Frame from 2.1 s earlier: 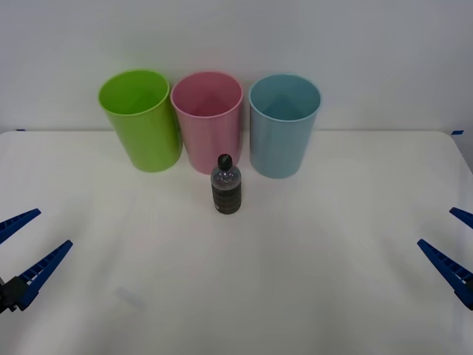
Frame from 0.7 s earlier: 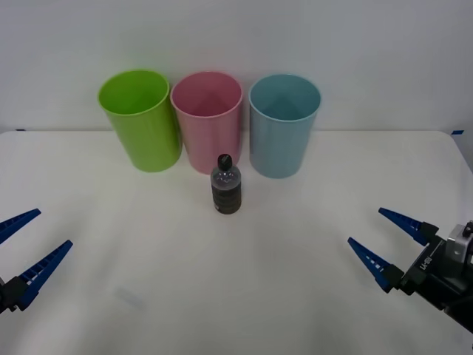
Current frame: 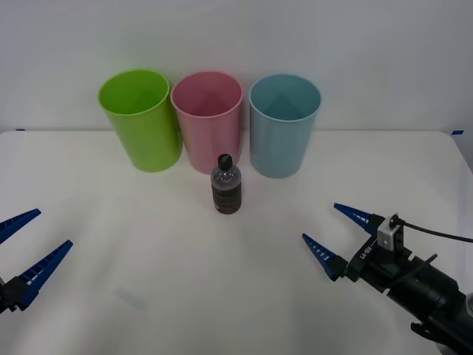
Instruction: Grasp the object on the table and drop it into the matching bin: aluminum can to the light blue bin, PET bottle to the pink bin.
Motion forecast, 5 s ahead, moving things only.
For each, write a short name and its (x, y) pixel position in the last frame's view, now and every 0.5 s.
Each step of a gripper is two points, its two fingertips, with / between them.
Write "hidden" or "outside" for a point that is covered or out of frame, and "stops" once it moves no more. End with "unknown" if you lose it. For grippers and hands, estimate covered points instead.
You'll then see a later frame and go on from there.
PET bottle with black cap and label: (226, 186) (226, 186) (226, 186) (226, 186) (226, 186) (226, 186) (226, 185) (225, 184) (229, 176) (237, 163) (238, 127)
robot's right gripper: (306, 234)/(335, 206) (272, 222)/(303, 197) (252, 214)/(284, 190) (235, 210)/(266, 185) (219, 201)/(249, 178) (205, 191)/(236, 170) (203, 192)/(234, 171) (213, 185)/(223, 178) (220, 179)/(228, 173) (226, 168)/(235, 163) (229, 120)/(239, 115)

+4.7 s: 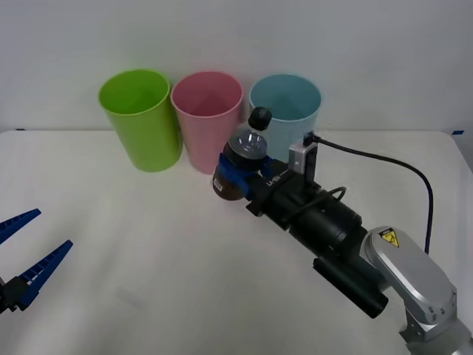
PET bottle with black cap and label: (241, 157) (235, 101) (229, 44) (212, 36) (207, 55) (207, 88) (208, 121) (208, 125) stops
robot's right gripper: (224, 151)/(233, 146) (238, 83)/(248, 79) (211, 35)/(222, 33) (192, 28)/(203, 28) (184, 32)/(205, 30) (175, 34)/(217, 29) (187, 44)/(227, 36) (221, 76)/(258, 62) (262, 130)/(297, 106) (302, 181)/(334, 152) (339, 223)/(367, 187)

